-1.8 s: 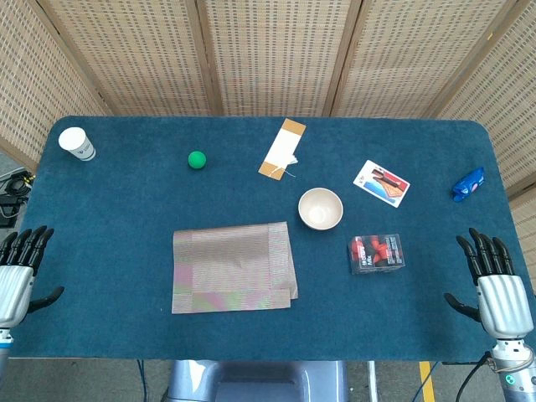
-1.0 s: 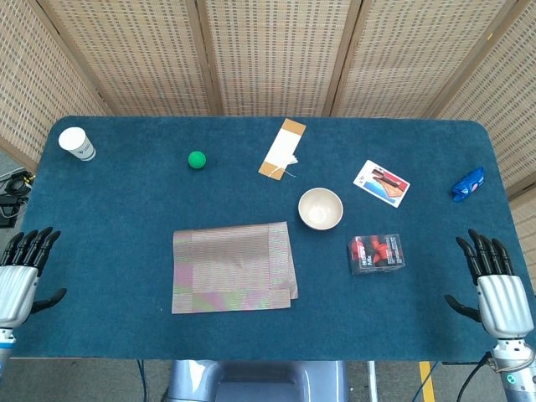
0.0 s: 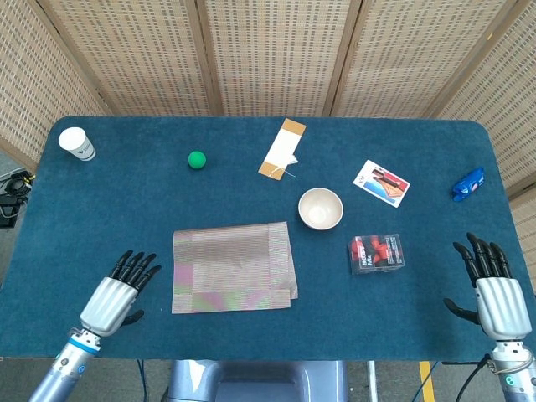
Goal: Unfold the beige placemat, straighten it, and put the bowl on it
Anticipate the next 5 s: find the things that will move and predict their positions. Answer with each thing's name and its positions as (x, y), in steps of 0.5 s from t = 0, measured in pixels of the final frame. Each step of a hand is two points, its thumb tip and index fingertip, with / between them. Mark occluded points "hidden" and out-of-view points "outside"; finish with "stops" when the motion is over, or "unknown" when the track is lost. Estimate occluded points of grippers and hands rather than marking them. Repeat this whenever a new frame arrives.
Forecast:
beige placemat: (233, 268) (233, 268) (234, 267) (235, 265) (236, 264) (237, 264) (236, 265) (236, 265) (237, 259) (232, 231) (229, 222)
left robot hand: (142, 312)/(159, 267) (161, 312)/(181, 269) (174, 311)/(196, 273) (180, 310)/(201, 277) (183, 307)/(199, 282) (186, 303)/(196, 286) (186, 299)/(192, 288) (186, 291)/(191, 281) (180, 239)/(183, 231) (170, 179)/(172, 169) (165, 168)/(167, 137)
right robot hand: (445, 301)/(455, 244) (449, 300)/(461, 242) (451, 299)/(465, 242) (450, 299)/(465, 242) (450, 300)/(464, 243) (449, 301)/(463, 243) (449, 301)/(463, 244) (450, 303)/(462, 245) (455, 300)/(468, 243) (457, 297)/(470, 242) (459, 297)/(471, 242)

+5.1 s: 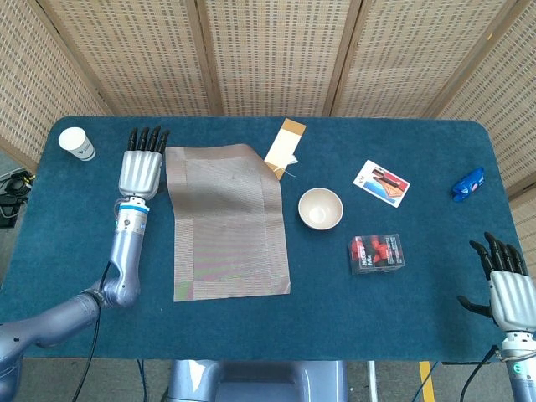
left robot hand: (164, 168)/(167, 132) (155, 200)/(156, 145) (112, 267)/(107, 212) (84, 291)/(72, 238) (81, 287)/(68, 234) (82, 287)/(68, 234) (83, 287)/(71, 233) (84, 286)/(72, 232) stops
right robot hand: (459, 297)/(472, 242) (456, 301)/(466, 245) (449, 305)/(456, 250) (426, 302)/(427, 246) (345, 296)/(331, 251) (306, 306)/(287, 254) (296, 305)/(277, 254) (287, 303)/(270, 255) (282, 301)/(267, 255) (279, 296)/(265, 255) (277, 288)/(264, 257)

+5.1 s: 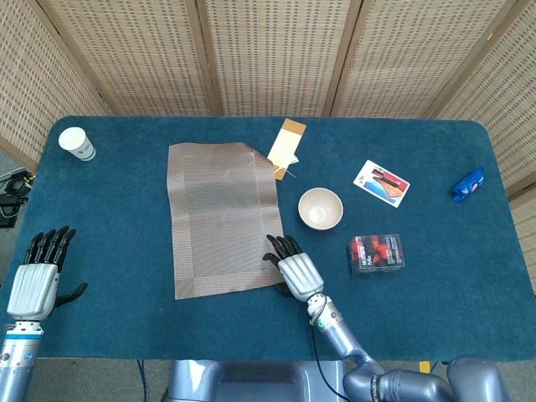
beige placemat: (225, 218) (225, 218) (225, 218) (226, 218) (231, 227) (244, 243) (261, 253) (269, 255) (280, 254) (303, 254) (313, 255)
cream bowl: (321, 209) (321, 209) (321, 209) (321, 209) (321, 209) (321, 209) (322, 207) (325, 204) (329, 201) (340, 196) (339, 195)
right robot hand: (276, 286)/(264, 258) (278, 282)/(270, 262) (276, 277)/(271, 265) (276, 276)/(273, 267) (287, 281)/(284, 273) (315, 284)/(312, 275) (343, 274)/(340, 265) (353, 261)/(351, 253) (364, 249)/(362, 241) (388, 238)/(386, 227) (402, 240)/(398, 211)

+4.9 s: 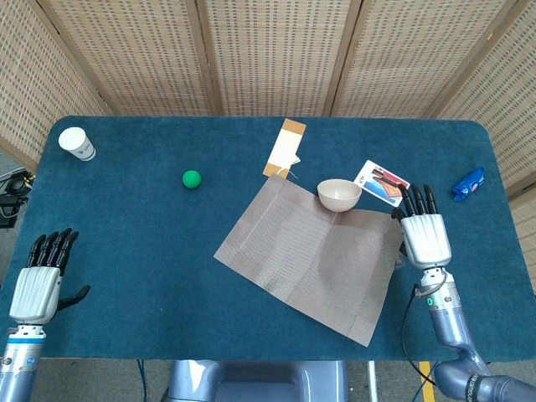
left robot hand: (89, 287)/(78, 233) (90, 287)/(79, 233) (98, 283)/(90, 228) (134, 263)/(139, 209) (170, 252)/(188, 202) (198, 256)/(224, 211) (211, 258)/(238, 220) (219, 257)/(244, 223) (226, 255)/(248, 225) (231, 253)/(248, 229) (233, 248)/(242, 233)
right robot hand: (399, 237)/(394, 216) (413, 256)/(416, 202) (430, 278)/(442, 222) (437, 282)/(453, 226) (442, 283)/(459, 225) (444, 280)/(463, 223) (446, 279)/(466, 222) (446, 277)/(468, 221) (445, 279)/(467, 222) stops

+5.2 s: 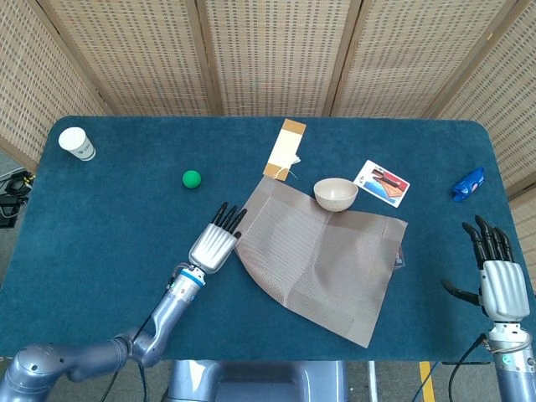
beige placemat: (314, 257) (302, 259) (281, 261) (264, 265) (263, 271) (262, 275) stops
left robot hand: (233, 246)/(240, 234) (219, 251)/(225, 240) (197, 257)/(203, 246) (181, 271)/(188, 261) (184, 301)/(192, 292) (184, 309)/(193, 300) (175, 310)/(190, 287) (148, 305)/(166, 261) (114, 290)/(120, 241) (104, 277)/(104, 228) (103, 273)/(103, 223)
right robot hand: (442, 281)/(464, 224) (441, 283)/(461, 226) (437, 286)/(456, 229) (434, 290)/(451, 233) (431, 291)/(447, 234) (432, 292)/(447, 235) (432, 293)/(447, 236) (428, 293)/(441, 237) (406, 281)/(411, 230) (364, 256)/(359, 216) (333, 241)/(327, 209)

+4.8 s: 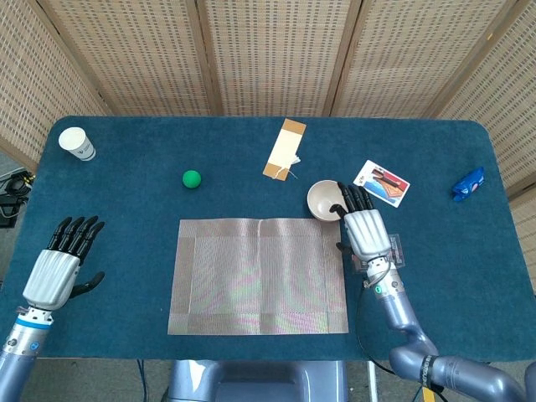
cream bowl: (329, 201) (329, 201) (329, 201) (329, 201) (328, 203) (327, 203) (317, 218) (305, 245) (286, 269) (269, 276) (273, 279)
left robot hand: (103, 274)/(103, 224) (103, 272)/(103, 221) (102, 270)/(100, 219) (103, 269)/(101, 219) (104, 269)/(102, 219) (106, 270)/(104, 219) (107, 272)/(106, 222) (111, 279)/(114, 230) (116, 285)/(122, 237) (118, 288)/(125, 240) (119, 289)/(128, 243)
right robot hand: (338, 245)/(331, 209) (326, 236)/(321, 208) (327, 226)/(322, 204) (326, 226)/(322, 212) (327, 226)/(326, 219) (327, 227)/(327, 219) (323, 241)/(324, 233) (313, 268)/(313, 261) (296, 293)/(294, 286) (283, 297)/(281, 290) (300, 290)/(291, 265)

